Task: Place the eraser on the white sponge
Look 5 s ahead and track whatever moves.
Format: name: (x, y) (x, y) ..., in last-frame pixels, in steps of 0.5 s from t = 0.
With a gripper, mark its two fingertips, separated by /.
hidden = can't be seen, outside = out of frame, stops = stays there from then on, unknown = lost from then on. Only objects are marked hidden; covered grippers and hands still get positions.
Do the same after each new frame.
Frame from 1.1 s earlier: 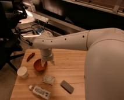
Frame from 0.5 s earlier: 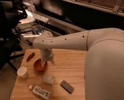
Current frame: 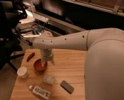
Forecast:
robot's right gripper: (44, 66)/(56, 65) (44, 66)/(56, 65) (44, 66)/(56, 65) (43, 66)/(55, 65) (43, 69)/(55, 64) (52, 74)/(60, 65) (59, 78)/(67, 70) (61, 85)/(69, 77) (61, 86)/(69, 78) (60, 87)/(68, 79) (62, 86)/(67, 81)

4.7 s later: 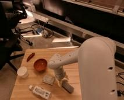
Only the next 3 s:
gray rectangular eraser: (67, 87) (68, 86) (60, 81) (52, 78) (51, 78) (50, 79) (48, 80)
robot's right gripper: (60, 87)/(68, 79) (63, 84)/(66, 82) (56, 76)/(57, 76) (48, 75)/(49, 74) (44, 79)/(50, 72) (42, 81)/(51, 70) (38, 81)/(48, 70)

